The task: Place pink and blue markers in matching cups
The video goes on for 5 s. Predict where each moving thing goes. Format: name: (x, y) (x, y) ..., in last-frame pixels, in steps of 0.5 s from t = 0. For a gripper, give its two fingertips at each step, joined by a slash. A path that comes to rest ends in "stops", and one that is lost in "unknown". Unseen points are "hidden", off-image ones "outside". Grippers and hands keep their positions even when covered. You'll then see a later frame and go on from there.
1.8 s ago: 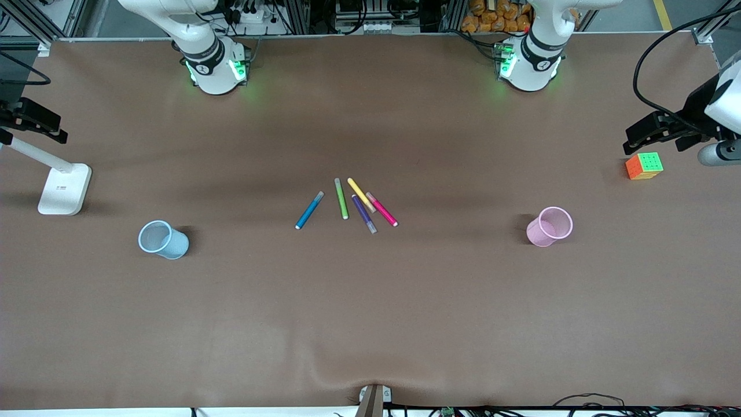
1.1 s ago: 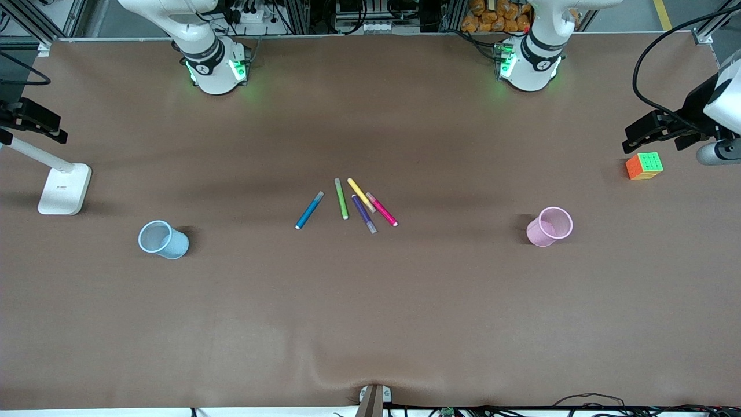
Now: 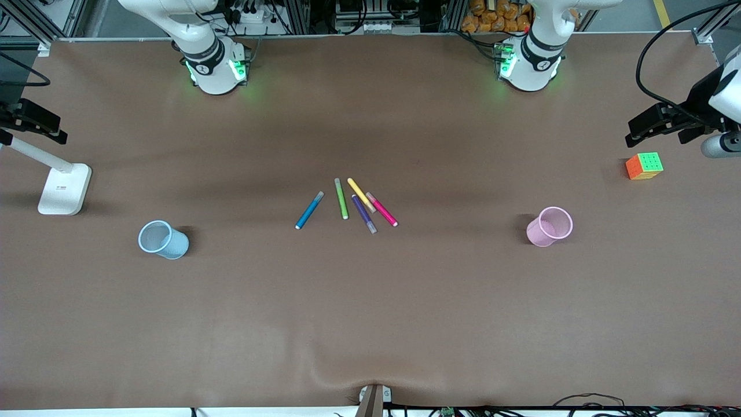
robot's left gripper: (631, 146)/(681, 141) (631, 145)/(681, 141) (631, 145)/(681, 141) (630, 145)/(680, 141) (630, 145)/(680, 140) (629, 145)/(679, 140) (605, 152)/(653, 148) (567, 172)/(611, 165) (515, 188)/(556, 179) (489, 195)/(527, 181) (455, 200)/(488, 184)
robot's right gripper: (13, 141)/(64, 140) (13, 141)/(64, 140) (13, 141)/(64, 140) (13, 141)/(63, 140) (14, 141)/(64, 140) (14, 141)/(65, 140) (15, 142)/(65, 140) (16, 142)/(66, 141) (20, 147)/(69, 145) (32, 159)/(78, 159) (36, 167)/(81, 167)

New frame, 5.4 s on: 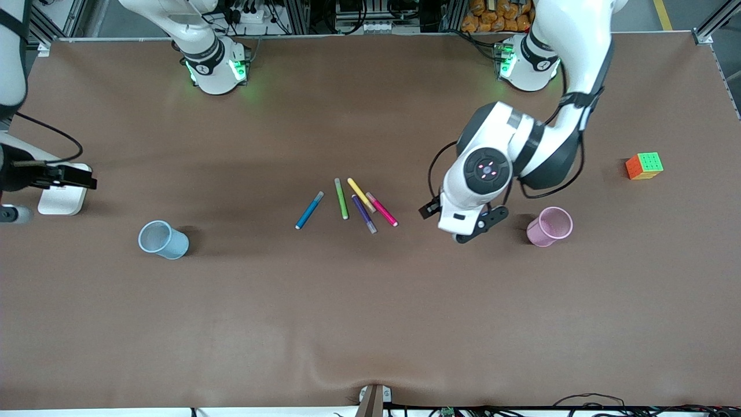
pink marker: (382, 210) (382, 210) (382, 210) (382, 210) (382, 210) (382, 210) (385, 211) (389, 214) (394, 217) (409, 218) (428, 221)
robot's left gripper: (432, 211)/(461, 192) (407, 221)/(431, 201) (386, 222)/(407, 201) (382, 224)/(402, 204) (384, 224)/(403, 205) (388, 220)/(398, 211) (391, 218)/(395, 214) (392, 222)/(396, 218) (402, 231)/(406, 227) (419, 231)/(424, 227) (438, 234)/(442, 230)
robot's right gripper: (52, 185)/(94, 185) (62, 191)/(103, 191) (86, 192)/(124, 193) (130, 197)/(168, 200) (156, 202)/(191, 206) (204, 200)/(239, 208) (233, 200)/(265, 210) (259, 201)/(290, 212) (274, 209)/(301, 220) (283, 216)/(304, 224) (291, 219)/(306, 226)

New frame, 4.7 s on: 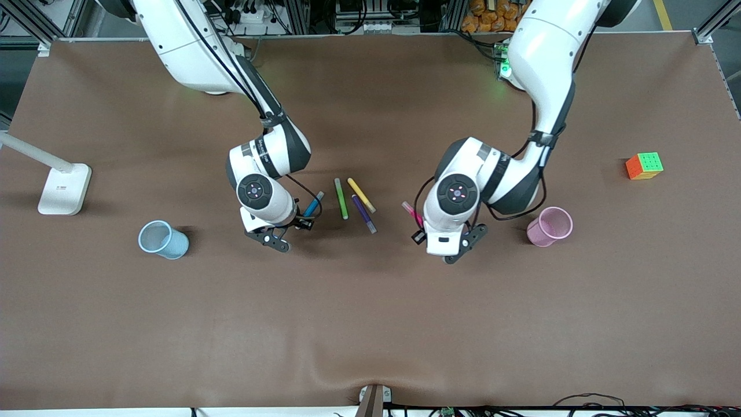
pink marker: (419, 218) (435, 223) (461, 227) (484, 229) (506, 230) (526, 232) (536, 233) hidden hidden hidden hidden
blue marker: (309, 211) (309, 211) (302, 207) (251, 208) (190, 212) (157, 224) (141, 236) (141, 246) (140, 249) hidden hidden
robot's left gripper: (429, 232)/(433, 228) (446, 238)/(451, 234) (474, 243)/(479, 239) (496, 247)/(500, 242) (521, 244)/(526, 239) (547, 242)/(552, 237) (567, 239)/(571, 234) (586, 239)/(590, 233) (594, 241)/(597, 234) (594, 239)/(596, 233) (582, 234)/(583, 228)
robot's right gripper: (288, 217)/(306, 225) (294, 222)/(305, 227) (293, 222)/(298, 225) (246, 226)/(252, 228) (183, 235)/(189, 236) (139, 251)/(146, 251) (130, 265)/(137, 265) (129, 272)/(136, 272) (136, 270)/(143, 269) (144, 265)/(151, 264) (133, 263)/(159, 261)

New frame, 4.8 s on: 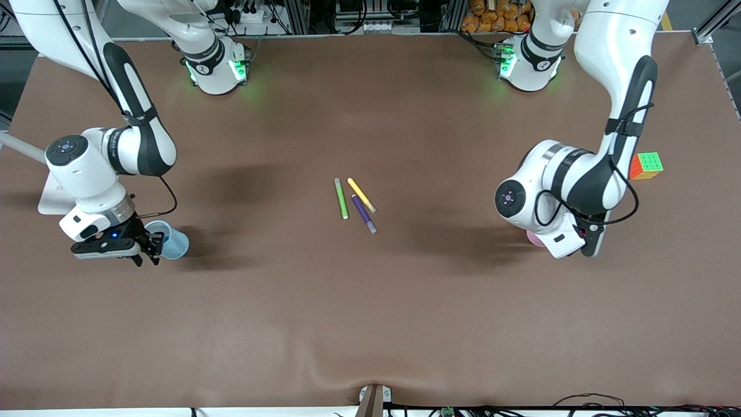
robot's left gripper: (588, 237)/(590, 230) (578, 233)/(579, 226) (574, 237)/(580, 218) (572, 240)/(580, 213) (569, 238)/(584, 206) (575, 231)/(597, 200) (599, 217)/(629, 189) (599, 196)/(636, 174) (608, 172)/(650, 157) (629, 146)/(674, 136) (636, 130)/(683, 121)
robot's right gripper: (140, 265)/(155, 263) (116, 258)/(153, 255) (96, 235)/(133, 236) (75, 190)/(114, 194) (38, 151)/(83, 155) (53, 150)/(95, 154) (30, 135)/(77, 140) (23, 142)/(71, 145) (28, 146)/(73, 150) (37, 141)/(81, 145) (34, 141)/(79, 145)

